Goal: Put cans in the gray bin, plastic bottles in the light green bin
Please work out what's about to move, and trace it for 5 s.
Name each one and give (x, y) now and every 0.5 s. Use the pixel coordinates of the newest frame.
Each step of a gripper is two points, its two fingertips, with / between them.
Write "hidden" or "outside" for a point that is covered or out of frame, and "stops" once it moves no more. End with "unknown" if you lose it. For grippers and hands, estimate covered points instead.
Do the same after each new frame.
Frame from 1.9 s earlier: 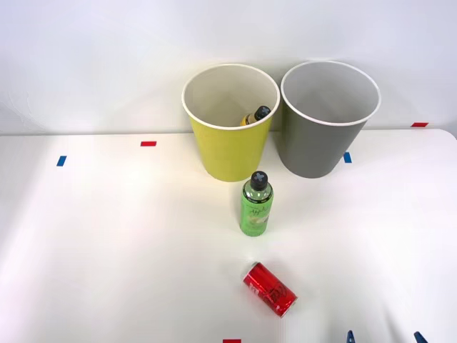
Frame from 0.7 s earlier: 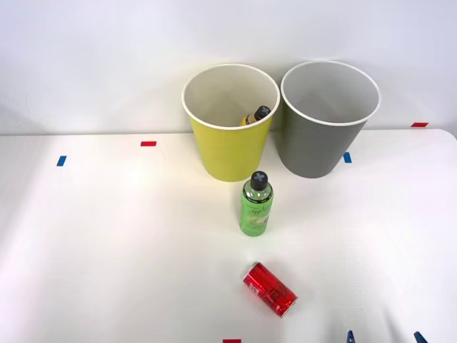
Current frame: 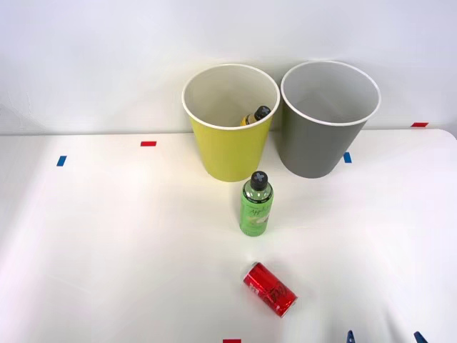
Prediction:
robot's right gripper: (353, 335)/(415, 336) (353, 335)/(415, 336) (353, 335)/(415, 336) (347, 340)/(406, 333) outside/(396, 316) (333, 336)/(372, 305) (315, 335)/(350, 298) (292, 324)/(327, 289) (283, 315)/(314, 282) (270, 309)/(301, 277) (259, 301)/(288, 271)

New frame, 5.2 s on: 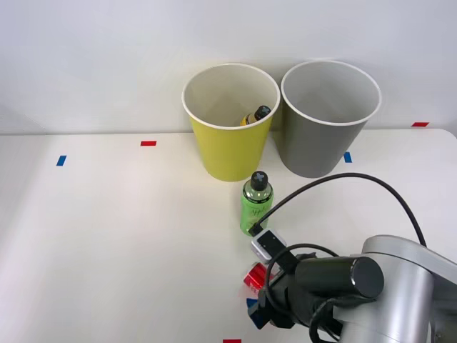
red soda can: (270, 289) (270, 289) (270, 289) (270, 289) (271, 289) (274, 289) (284, 293) (308, 302) (341, 290) (356, 265) (358, 230)
robot's right gripper: (251, 300)/(281, 272) (248, 293)/(278, 267) (240, 291)/(275, 259) (248, 293)/(283, 261) (250, 293)/(284, 261) (263, 283)/(274, 273) (271, 281)/(273, 278) (290, 291)/(292, 289) (332, 284)/(335, 282) (347, 263)/(350, 262) (347, 217)/(350, 216)

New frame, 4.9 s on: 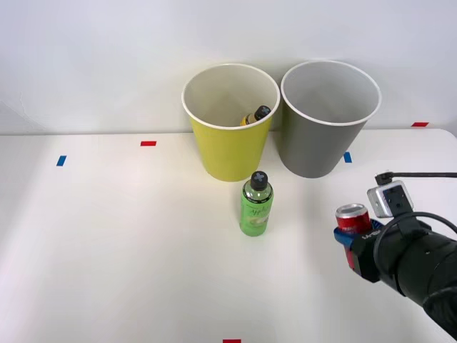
red soda can: (358, 238) (358, 175) (358, 113) (358, 53) (348, 30) (350, 35) (348, 40) (344, 44) hidden hidden hidden
robot's right gripper: (346, 225)/(349, 224) (356, 174)/(360, 173) (351, 109)/(355, 109) (347, 32)/(351, 31) (341, 12)/(345, 12) (345, 23)/(348, 23) (344, 27)/(347, 26) (340, 32)/(344, 31) (319, 34)/(353, 30) (306, 26)/(359, 20) (312, 36)/(368, 28)

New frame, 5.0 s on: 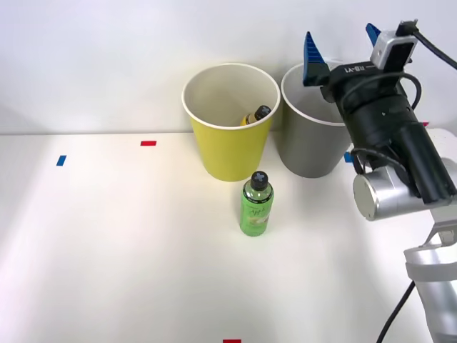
robot's right gripper: (312, 36)/(368, 28) (323, 77)/(378, 69) (331, 126)/(387, 119) (344, 186)/(399, 182) (350, 220)/(405, 217) (352, 243)/(406, 242) (345, 251)/(398, 249) (336, 274)/(391, 268) (325, 294)/(378, 287) (318, 312)/(375, 302) (319, 327)/(375, 324)

